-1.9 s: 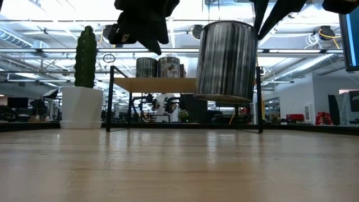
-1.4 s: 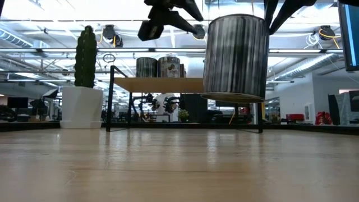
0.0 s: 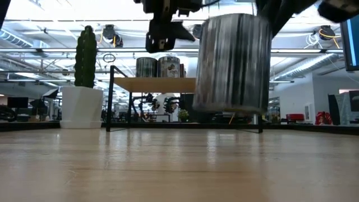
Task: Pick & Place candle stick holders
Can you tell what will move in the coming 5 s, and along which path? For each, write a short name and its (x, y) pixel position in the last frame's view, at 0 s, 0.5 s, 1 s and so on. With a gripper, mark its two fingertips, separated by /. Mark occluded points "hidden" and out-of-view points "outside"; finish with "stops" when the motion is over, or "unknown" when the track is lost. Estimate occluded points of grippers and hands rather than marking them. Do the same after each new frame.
ribbed glass candle holder with tag: (233, 63) (239, 78) (246, 93) (252, 107) stops
robot's left gripper: (194, 37)/(200, 7) (189, 57)/(193, 30) (204, 55)/(209, 30) (207, 49)/(213, 23) (226, 13)/outside outside outside (221, 27)/outside (215, 41)/(229, 17) (204, 62)/(221, 41) (204, 83)/(225, 63)
robot's right gripper: (266, 37)/(266, 37) (263, 58)/(262, 58) (262, 59)/(262, 59) (291, 43)/(291, 43) (284, 29)/(284, 29) (251, 38)/(250, 38) (239, 43)/(239, 43) (270, 52)/(270, 52) (306, 55)/(306, 55) (295, 54)/(295, 54) (294, 55)/(294, 55)

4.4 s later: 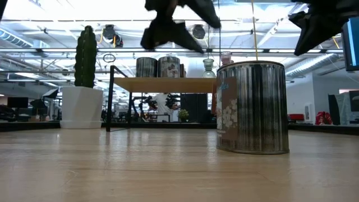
ribbed glass candle holder with tag: (252, 107) (252, 107) (252, 107) (251, 108) (261, 98) (271, 95) (244, 92) (210, 74) (174, 51) (161, 42) (157, 53)
robot's left gripper: (204, 50)/(219, 27) (205, 82)/(226, 62) (204, 93)/(226, 75) (210, 101)/(228, 87) (220, 95)/(220, 95) (225, 92)/(226, 92) (215, 74)/(215, 74) (195, 71)/(195, 71) (163, 42)/(163, 42) (149, 32)/(149, 32) (146, 44)/(146, 44)
robot's right gripper: (296, 55)/(296, 55) (294, 56)/(294, 56) (293, 55)/(293, 55) (293, 55)/(293, 55) (292, 54)/(292, 54) (292, 54)/(292, 54) (290, 54)/(290, 54) stops

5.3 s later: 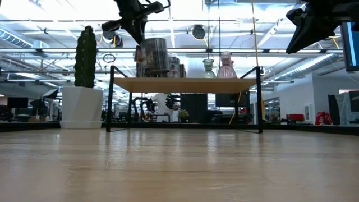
ribbed glass candle holder with tag: (155, 55) (153, 57) (156, 61) (155, 63) (153, 62) (155, 62) stops
robot's left gripper: (145, 46)/(145, 46) (143, 48)/(143, 48) (146, 54)/(146, 54) (147, 54)/(147, 54) (148, 49)/(149, 49) (146, 50)/(151, 48) (165, 25)/(169, 21) (162, 50)/(167, 49) (158, 57)/(162, 56) (157, 58)/(161, 58) (153, 28)/(157, 26)

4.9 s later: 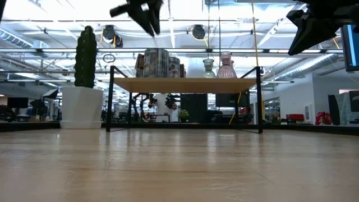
robot's left gripper: (155, 38)/(160, 36) outside outside (96, 6)/(99, 3) (99, 29)/(101, 24) (103, 33)/(103, 27) (106, 39)/(106, 34) (106, 51)/(106, 45) (108, 56)/(107, 51) (107, 56)/(106, 51) (108, 51)/(107, 46)
robot's right gripper: (290, 55)/(290, 55) (289, 54)/(289, 54) (289, 52)/(289, 52) (283, 33)/(283, 33) (269, 1)/(269, 1) (276, 2)/(276, 2) outside (287, 12)/(287, 12) (297, 17)/(297, 17) (302, 33)/(302, 33) (298, 46)/(298, 46)

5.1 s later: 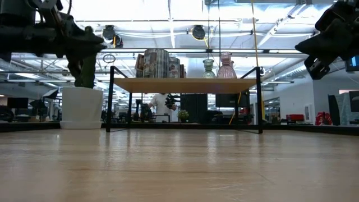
robot's left gripper: (107, 45)/(106, 40) (95, 43)/(93, 38) (90, 62)/(89, 58) (91, 68)/(90, 64) stops
robot's right gripper: (298, 47)/(298, 47) (297, 41)/(297, 41) (295, 45)/(295, 45) (296, 46)/(296, 46) (296, 55)/(296, 55) (294, 44)/(294, 44) (294, 42)/(294, 42) stops

